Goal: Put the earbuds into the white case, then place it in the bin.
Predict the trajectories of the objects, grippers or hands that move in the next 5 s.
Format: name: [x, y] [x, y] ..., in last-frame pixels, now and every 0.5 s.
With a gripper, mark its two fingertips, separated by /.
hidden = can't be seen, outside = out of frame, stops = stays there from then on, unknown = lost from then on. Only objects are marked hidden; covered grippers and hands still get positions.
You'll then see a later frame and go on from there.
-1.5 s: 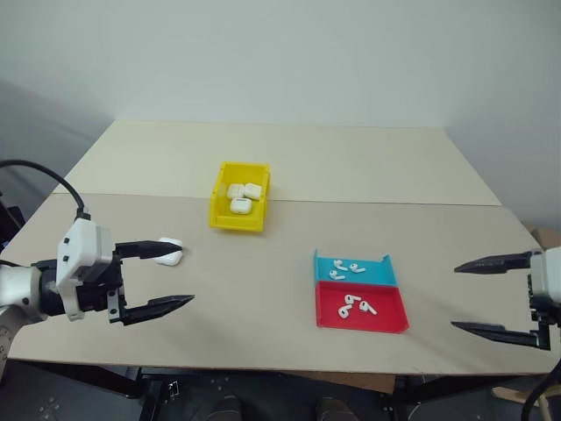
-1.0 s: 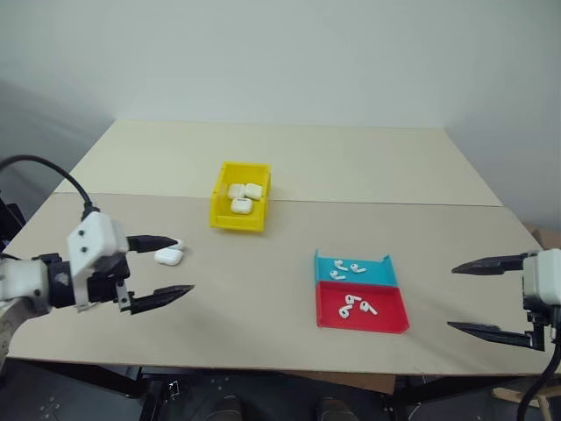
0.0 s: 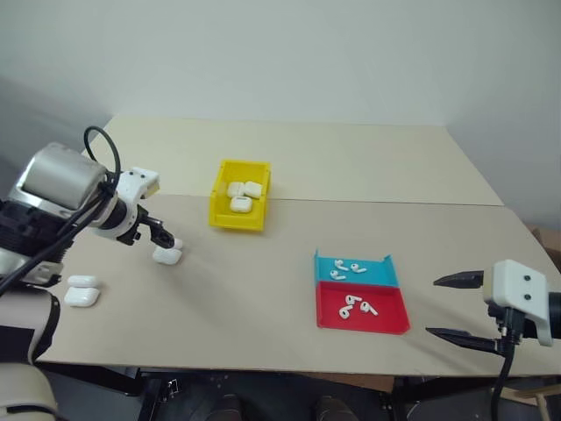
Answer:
white earbud case: [169, 252] [169, 252] [169, 252] [170, 251] [183, 238] [232, 215] [261, 255] [261, 264] [261, 273] [261, 278] [262, 281]
left gripper: [158, 230]/[173, 245] [159, 236]/[176, 250] [160, 242]/[180, 256] [161, 246]/[181, 259] [175, 237]/[192, 250] [232, 212]/[246, 233] [261, 242]/[277, 277] [262, 249]/[276, 287] [262, 257]/[276, 296] [262, 261]/[275, 301] [263, 264]/[275, 303]
right gripper: [433, 283]/[425, 329] [434, 284]/[424, 329] [434, 285]/[424, 329] [434, 286]/[423, 329] [433, 282]/[424, 328] [420, 275]/[418, 327] [389, 289]/[389, 339] [382, 293]/[378, 332] [374, 298]/[368, 325] [369, 302]/[361, 320] [369, 304]/[361, 313]

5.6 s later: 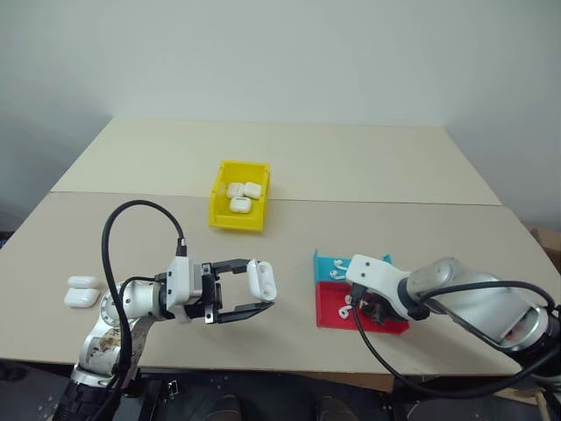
white earbud case: [262, 281] [264, 282] [295, 247] [305, 239] [304, 242] [304, 244] [286, 265] [260, 295] [257, 312] [264, 314] [265, 313]
white earbud: [367, 308] hidden [364, 195] [343, 198] [319, 214] [312, 224] [292, 250] [265, 285] [262, 300] [268, 302] [269, 302]
left gripper: [262, 264]/[275, 303] [264, 264]/[276, 304] [294, 231]/[311, 276] [304, 224]/[322, 273] [304, 226]/[322, 276] [304, 227]/[321, 278] [287, 247]/[299, 294] [262, 278]/[269, 318] [260, 293]/[265, 333] [267, 295]/[272, 336] [268, 294]/[273, 334]
right gripper: [367, 305]/[362, 310] [367, 303]/[363, 308] [362, 206]/[356, 220] [337, 188]/[333, 207] [313, 204]/[311, 224] [305, 213]/[305, 235] [317, 207]/[316, 233] [337, 206]/[335, 234] [353, 244]/[357, 263] [354, 257]/[357, 269] [356, 263]/[359, 274]

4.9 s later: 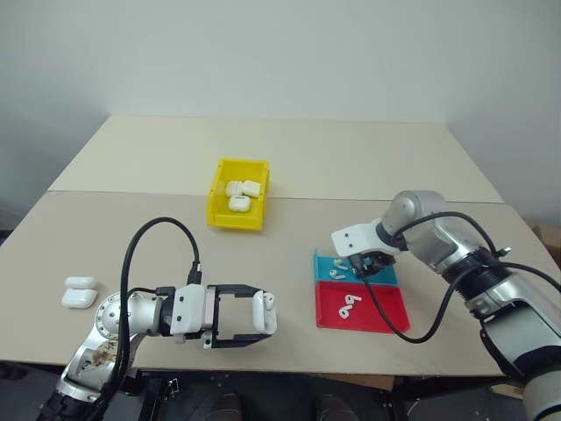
white earbud case: [265, 313] [266, 314] [266, 314] [266, 314] [276, 286] [297, 257] [312, 237] [314, 239] [317, 240] stops
white earbud: [269, 302] [270, 303] [270, 303] [271, 303] [280, 274] [302, 245] [316, 225] [319, 226] [322, 227] stops
white earbud: [357, 268] [357, 268] [357, 268] [357, 268] [359, 254] [368, 209] [368, 193] [352, 212] [337, 231] [328, 242] [329, 244]
left gripper: [267, 294]/[273, 334] [268, 295]/[273, 335] [268, 295]/[273, 335] [269, 295]/[274, 335] [277, 267]/[286, 309] [298, 239]/[310, 285] [313, 220]/[328, 269] [315, 222]/[330, 270] [318, 224]/[333, 272] stops
right gripper: [356, 262]/[359, 274] [355, 264]/[359, 274] [355, 267]/[358, 273] [354, 267]/[357, 273] [354, 252]/[358, 258] [369, 201]/[363, 213] [372, 183]/[360, 199] [357, 202]/[345, 219] [342, 221]/[331, 238] [333, 233]/[322, 250] [333, 235]/[322, 252]

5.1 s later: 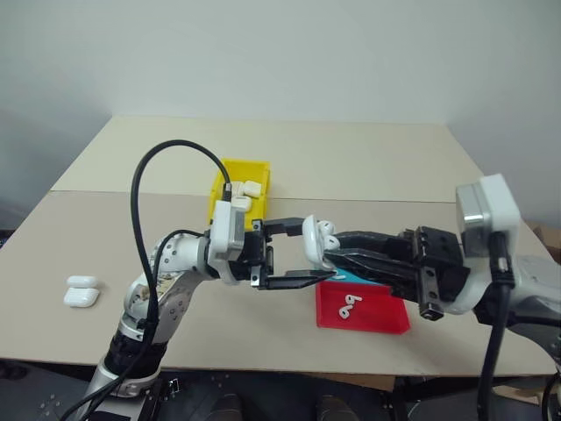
white earbud case: [320, 242] [320, 242] [320, 242] [327, 243] [336, 244] [345, 245] [318, 215] [264, 164] [246, 179] [250, 212] [248, 214]
left gripper: [322, 225]/[337, 273] [321, 226]/[337, 274] [321, 226]/[336, 274] [327, 226]/[340, 272] [334, 226]/[345, 270] [342, 226]/[350, 268] [314, 202]/[325, 235] [257, 161]/[273, 176] [238, 168]/[257, 179] [234, 173]/[266, 185] [221, 212]/[241, 244]
right gripper: [333, 235]/[323, 253] [331, 239]/[323, 257] [330, 239]/[323, 267] [331, 241]/[325, 262] [324, 240]/[319, 253] [316, 239]/[313, 245] [343, 221]/[341, 226] [377, 216]/[376, 220] [384, 221]/[383, 225] [389, 237]/[388, 241] [418, 284]/[417, 298]

